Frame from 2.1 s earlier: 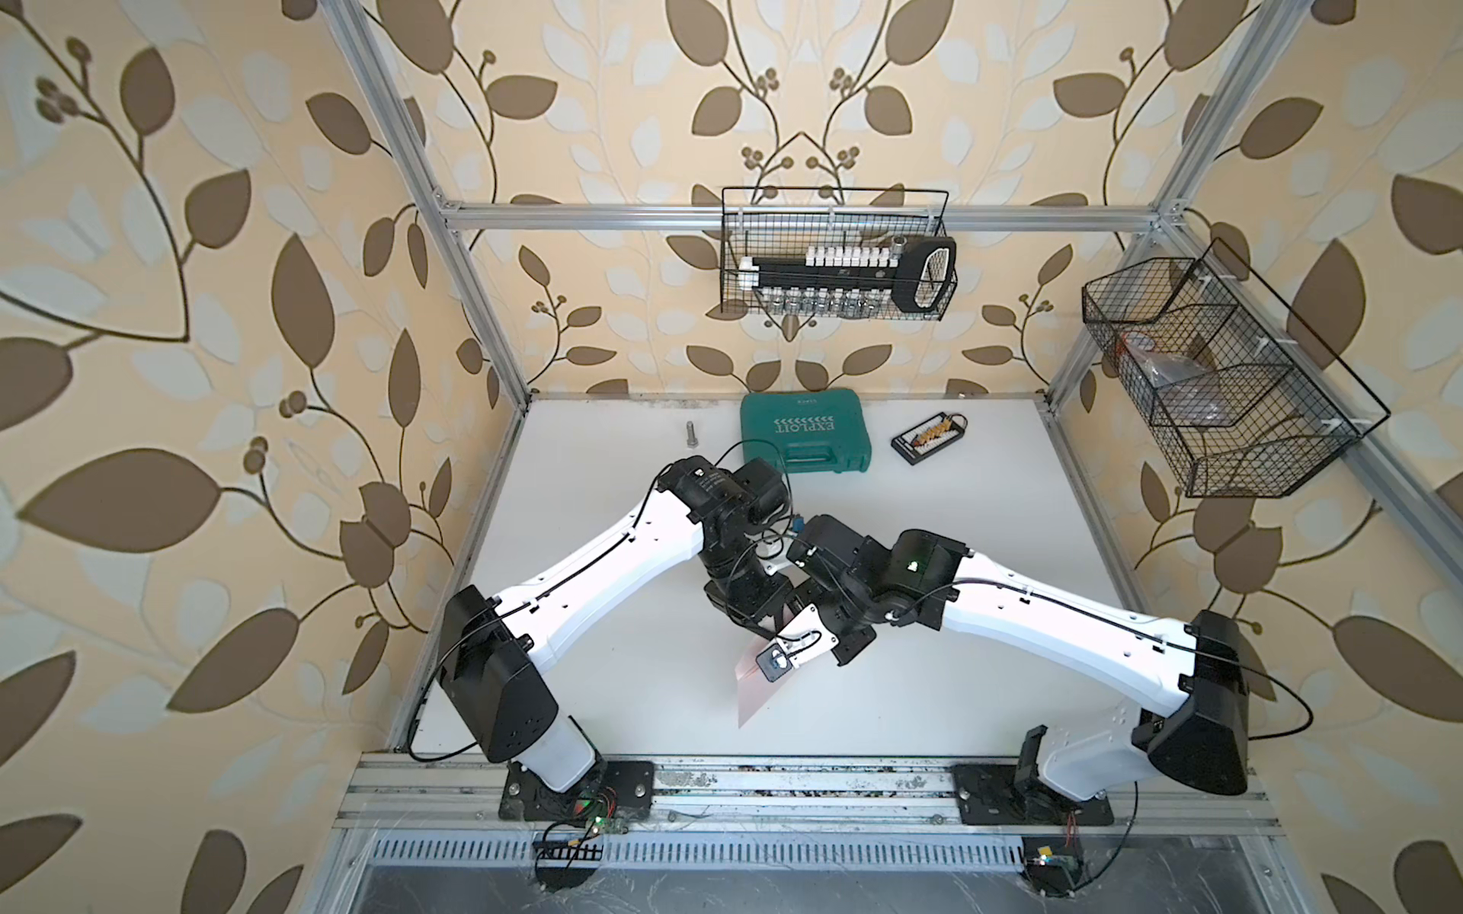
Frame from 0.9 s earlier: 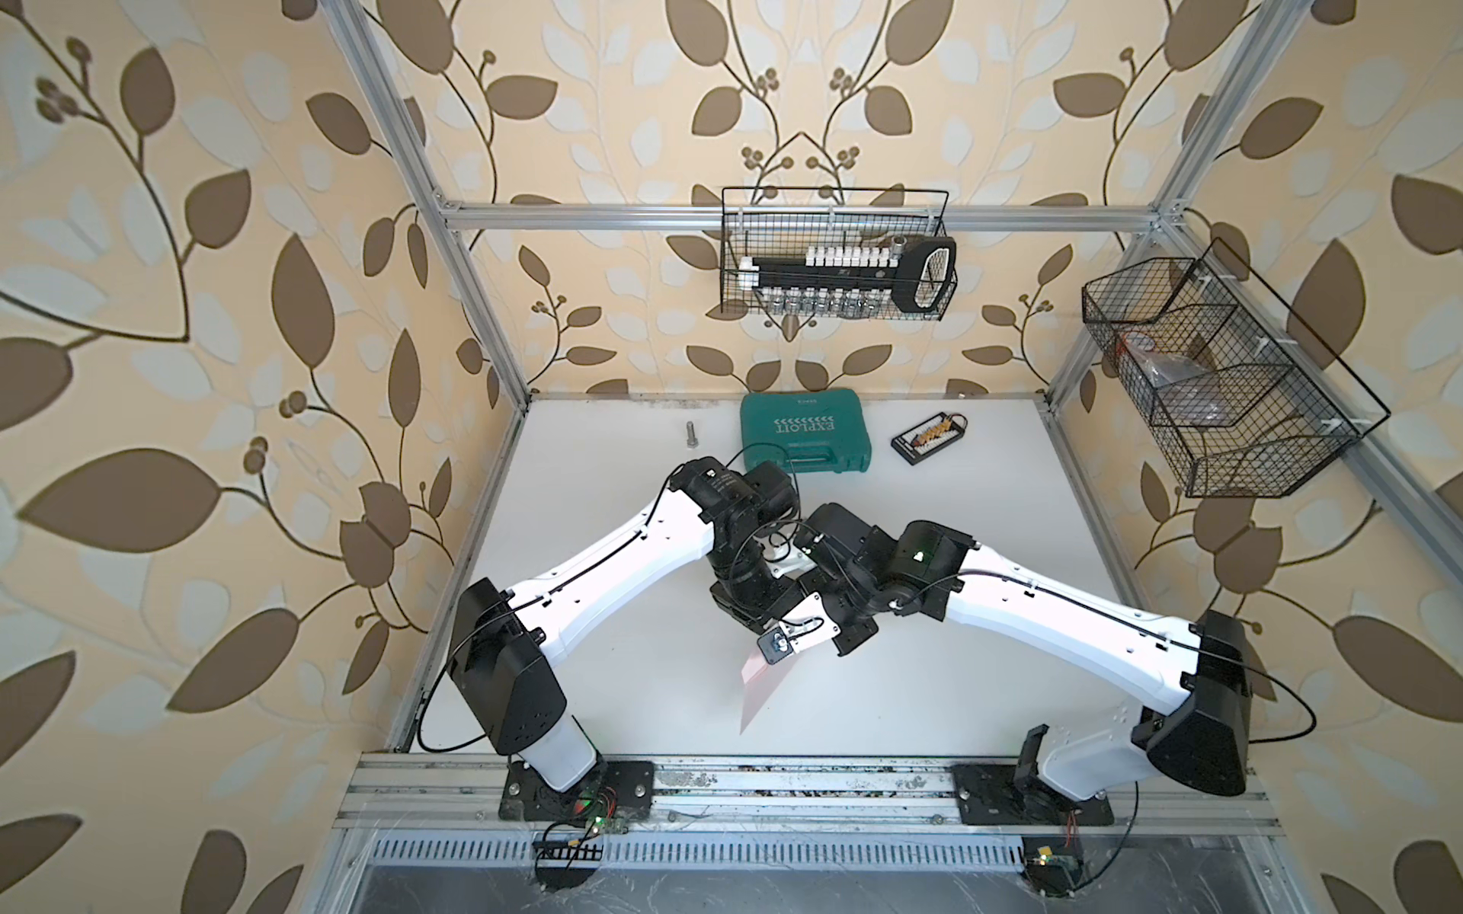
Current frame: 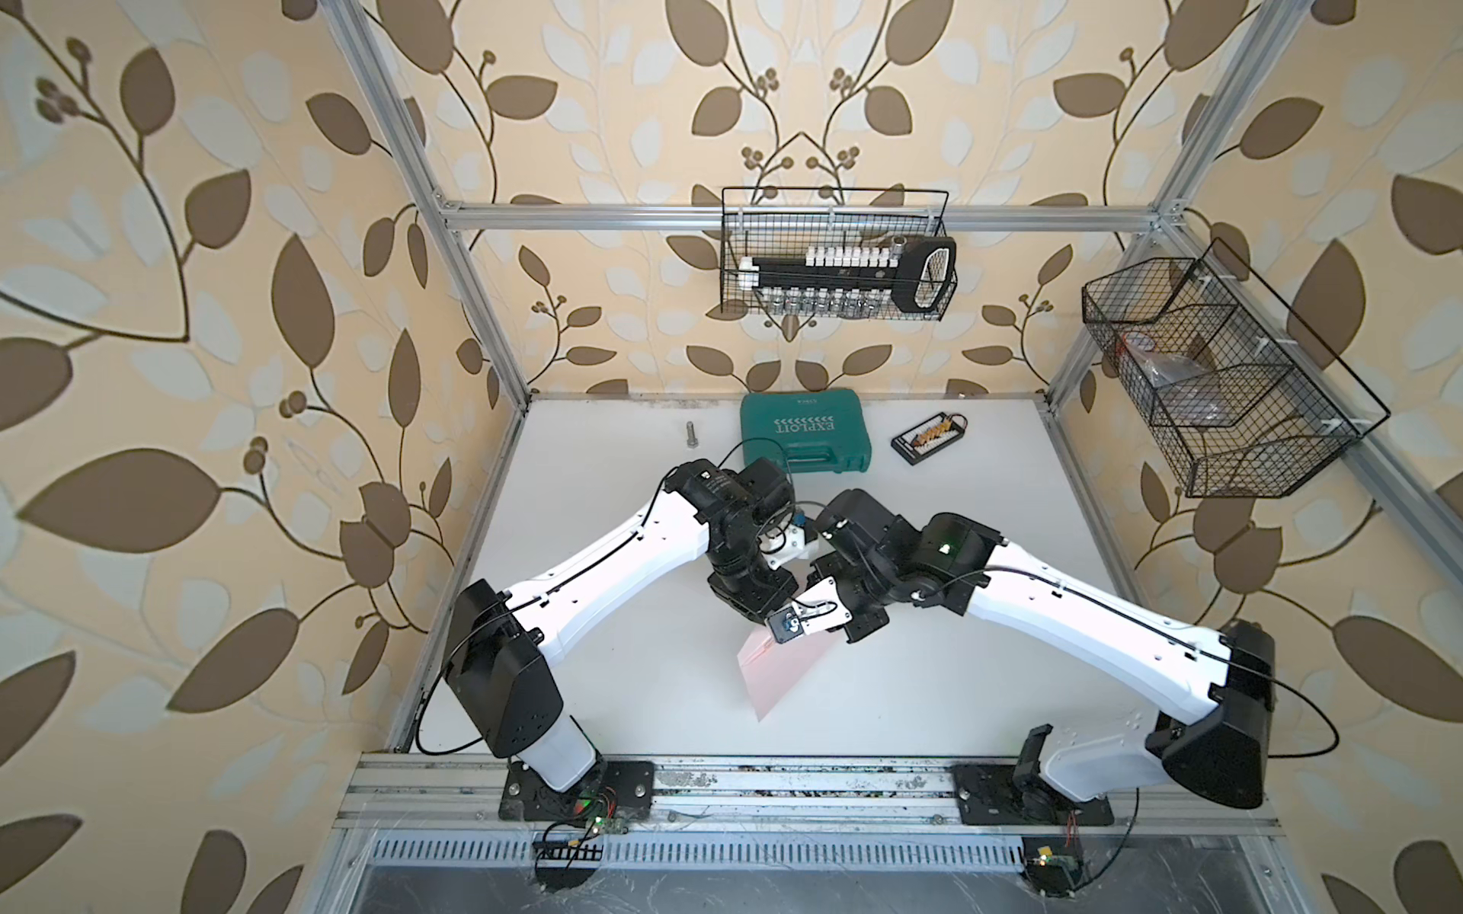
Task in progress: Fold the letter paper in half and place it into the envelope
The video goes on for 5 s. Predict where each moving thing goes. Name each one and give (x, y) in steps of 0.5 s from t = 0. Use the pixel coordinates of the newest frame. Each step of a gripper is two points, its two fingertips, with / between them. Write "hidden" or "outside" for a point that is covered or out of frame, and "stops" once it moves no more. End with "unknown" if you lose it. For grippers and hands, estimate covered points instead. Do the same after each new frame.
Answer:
pink paper envelope: (782, 644) (766, 601) (757, 599) (749, 613) (746, 624) (754, 626) (754, 626) (754, 626) (759, 628) stops
robot's left gripper: (776, 624)/(777, 624) (748, 597)/(749, 597) (731, 601)/(732, 601) (713, 623)/(714, 623) (713, 631)/(714, 632) (719, 635)/(723, 635) (721, 633)/(727, 633) (726, 626)/(740, 628) (734, 627)/(755, 628) (736, 643)/(756, 643) (744, 643)/(760, 643)
robot's right gripper: (811, 618)/(804, 604) (854, 560)/(854, 559) (820, 581)/(821, 581) (787, 623)/(788, 622) stops

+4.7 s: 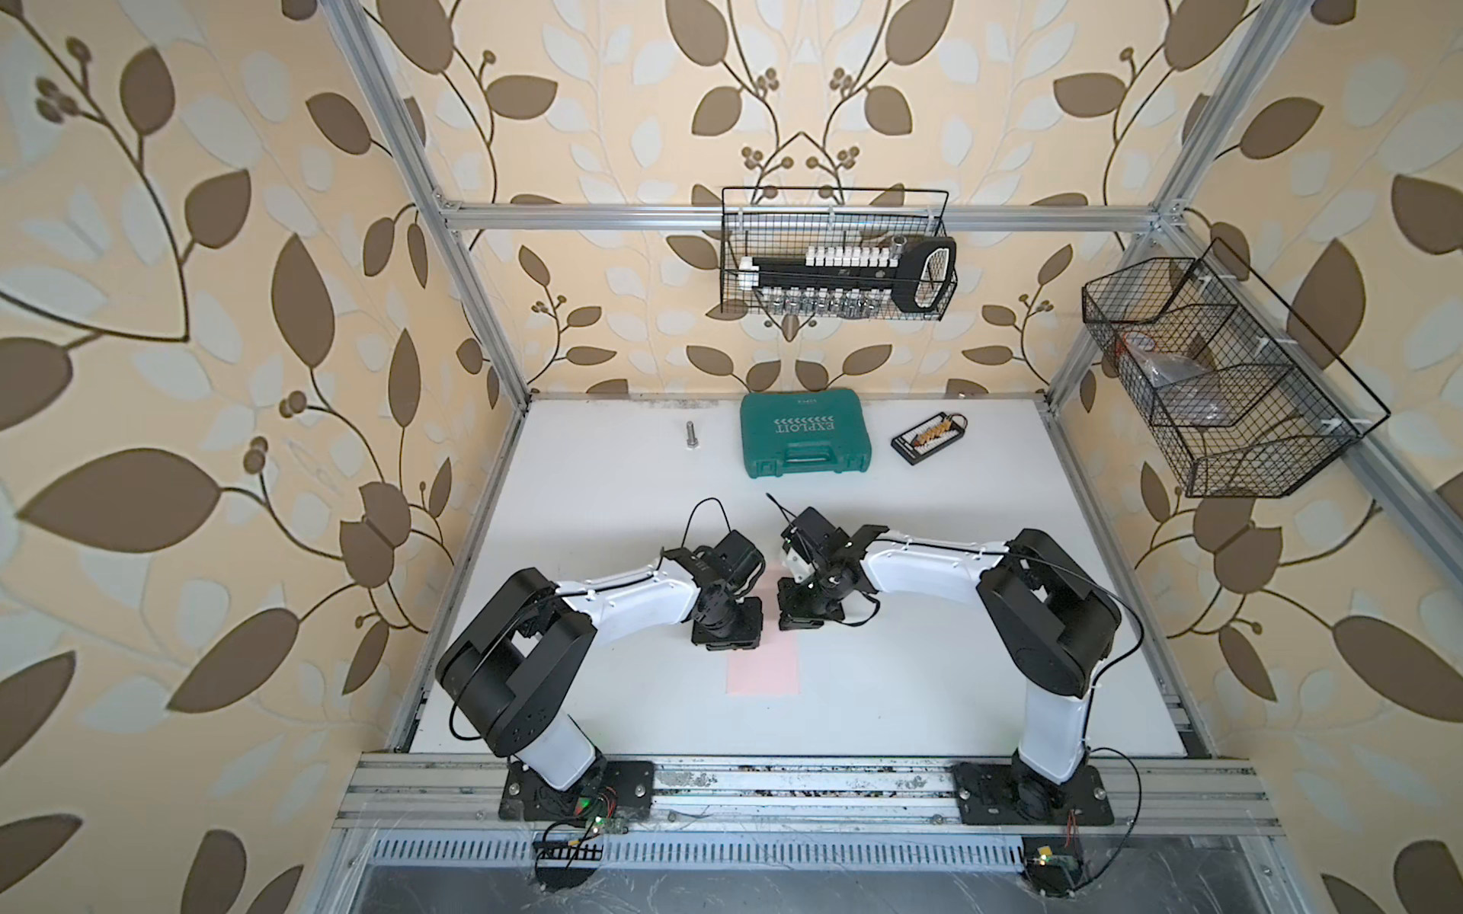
robot's left gripper: (739, 644)/(758, 643) (748, 643)/(759, 643) (750, 643)/(755, 643) (749, 644)/(753, 644) (745, 647)/(748, 647) (748, 642)/(750, 642) (753, 632)/(755, 632) (755, 626)/(757, 627) (755, 626)/(756, 627) (751, 627)/(753, 627) (726, 643)/(728, 643)
robot's right gripper: (781, 626)/(782, 626) (780, 614)/(781, 614) (757, 599)/(757, 599) (769, 588)/(770, 589) (778, 590)/(779, 590) (801, 607)/(802, 607) (808, 628)/(809, 628) (805, 630)/(806, 630) (784, 619)/(785, 619) (809, 598)/(810, 598) (814, 598)/(815, 598)

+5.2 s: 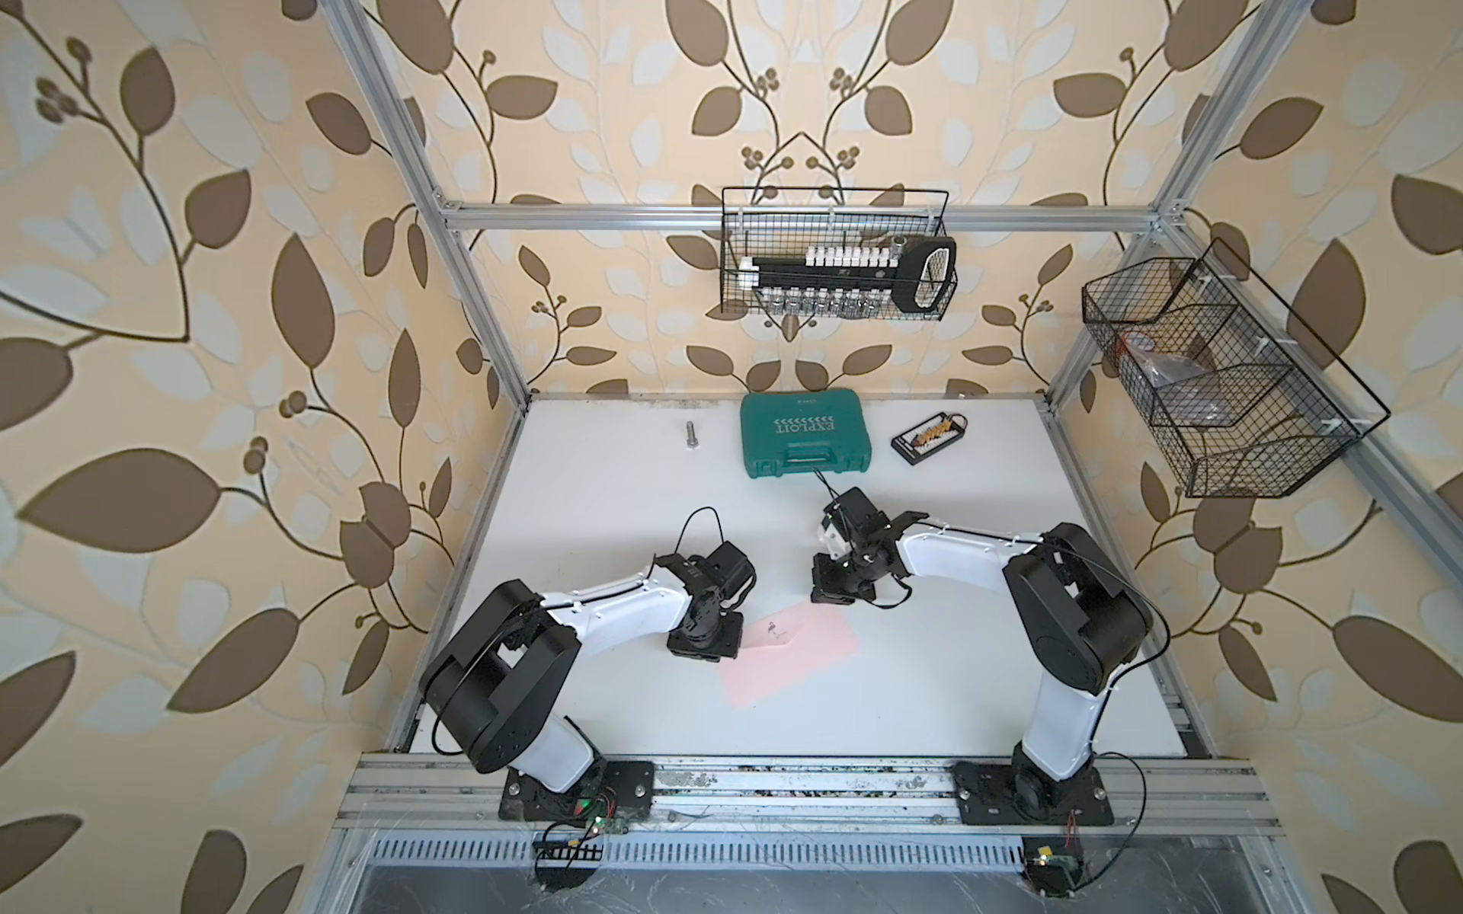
pink paper envelope: (784, 649) (789, 649) (784, 649) (784, 649) (779, 645) (777, 644) (774, 644) (780, 634) (788, 617) (788, 603) (786, 597)
robot's left gripper: (715, 652)/(717, 652) (724, 630)/(727, 631) (758, 597)/(759, 597) (770, 602)/(772, 602) (751, 620)/(753, 620) (747, 624)/(749, 624) (755, 634)/(757, 634) (763, 635)/(764, 635) (777, 617)/(778, 617) (781, 594)/(782, 594) (779, 592)/(785, 593)
robot's right gripper: (815, 598)/(816, 598) (822, 591)/(823, 591) (839, 643)/(841, 643) (847, 680)/(849, 680) (836, 620)/(837, 620) (827, 605)/(828, 605) (813, 652)/(814, 652) (810, 625)/(811, 626) (815, 595)/(816, 595) stops

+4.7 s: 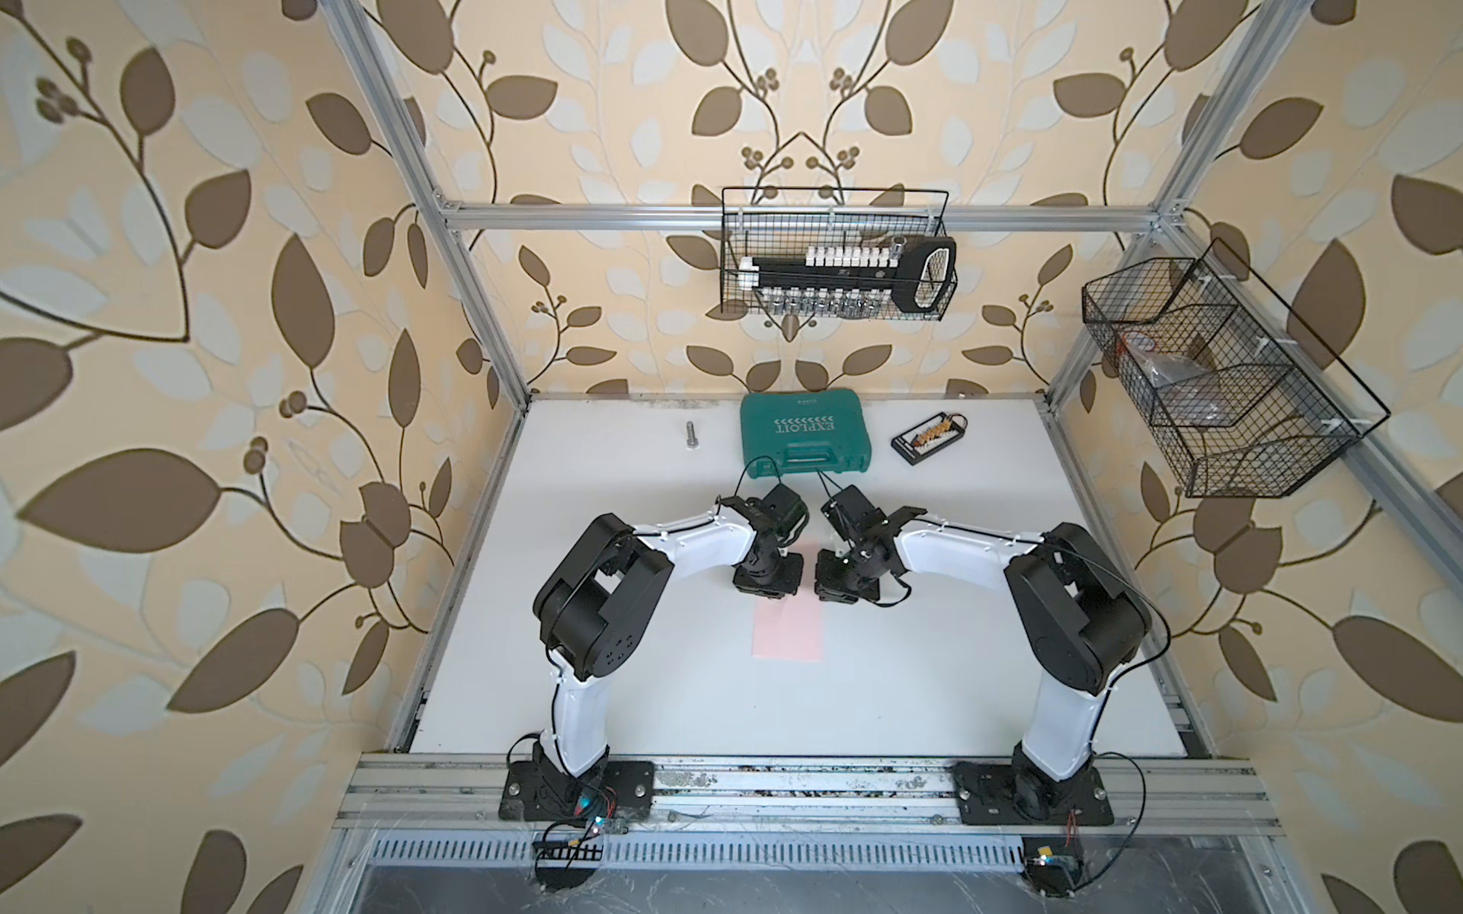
robot's left gripper: (782, 593)/(783, 593) (774, 578)/(796, 581) (741, 487)/(791, 493) (561, 554)/(627, 533) (551, 575)/(613, 559) (559, 570)/(618, 555) (590, 540)/(646, 536) (598, 539)/(651, 538) (599, 538)/(653, 537) (600, 537)/(653, 536) (611, 533)/(663, 538)
robot's right gripper: (822, 596)/(823, 597) (825, 576)/(827, 576) (835, 503)/(867, 502) (923, 513)/(958, 515) (948, 549)/(1010, 548) (947, 569)/(999, 565) (939, 564)/(993, 553) (937, 559)/(989, 553) (903, 523)/(945, 507) (936, 546)/(989, 539) (929, 523)/(980, 512)

